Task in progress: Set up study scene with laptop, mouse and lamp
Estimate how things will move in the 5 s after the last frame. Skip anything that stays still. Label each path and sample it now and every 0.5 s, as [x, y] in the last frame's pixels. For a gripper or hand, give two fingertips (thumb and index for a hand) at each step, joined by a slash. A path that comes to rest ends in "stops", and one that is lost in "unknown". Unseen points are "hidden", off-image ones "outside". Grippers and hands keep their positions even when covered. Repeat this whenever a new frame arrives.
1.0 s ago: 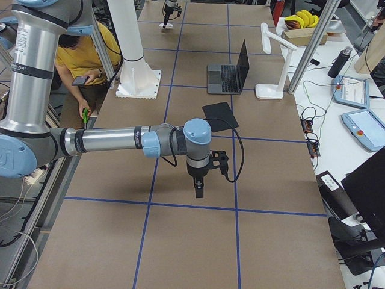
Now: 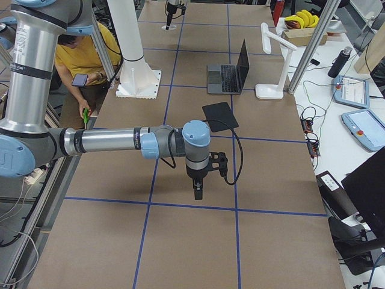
white computer mouse: [169, 27] [180, 41] [192, 60] [205, 78] [210, 87] [215, 96] [218, 102] [218, 104] stops
robot's left gripper: [169, 30]/[168, 33] [177, 42]/[177, 46] [188, 56]/[189, 60] [200, 76]/[201, 81] [210, 91]/[212, 98] [215, 99]/[218, 105] [213, 104]/[216, 110] [210, 101]/[214, 110] [206, 83]/[209, 92] [208, 49]/[207, 56] [215, 22]/[211, 29]

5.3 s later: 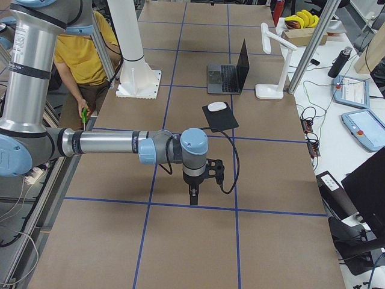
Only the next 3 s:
green-handled reacher tool: [84, 123] [84, 123] [84, 123] [84, 123] [85, 125] [85, 126] [75, 152]
hand on the right: outside outside outside [93, 88]/[96, 93] [96, 95]/[98, 100] [98, 102]/[99, 107] [99, 104]/[99, 108]
robot's left gripper: [218, 7]/[213, 13] outside/[206, 0] outside/[202, 1] stops
robot's right gripper: [194, 183]/[194, 203] [194, 182]/[195, 202] [195, 182]/[195, 201] [196, 181]/[196, 201] [196, 181]/[197, 201] [198, 180]/[199, 200] [200, 179]/[202, 199]

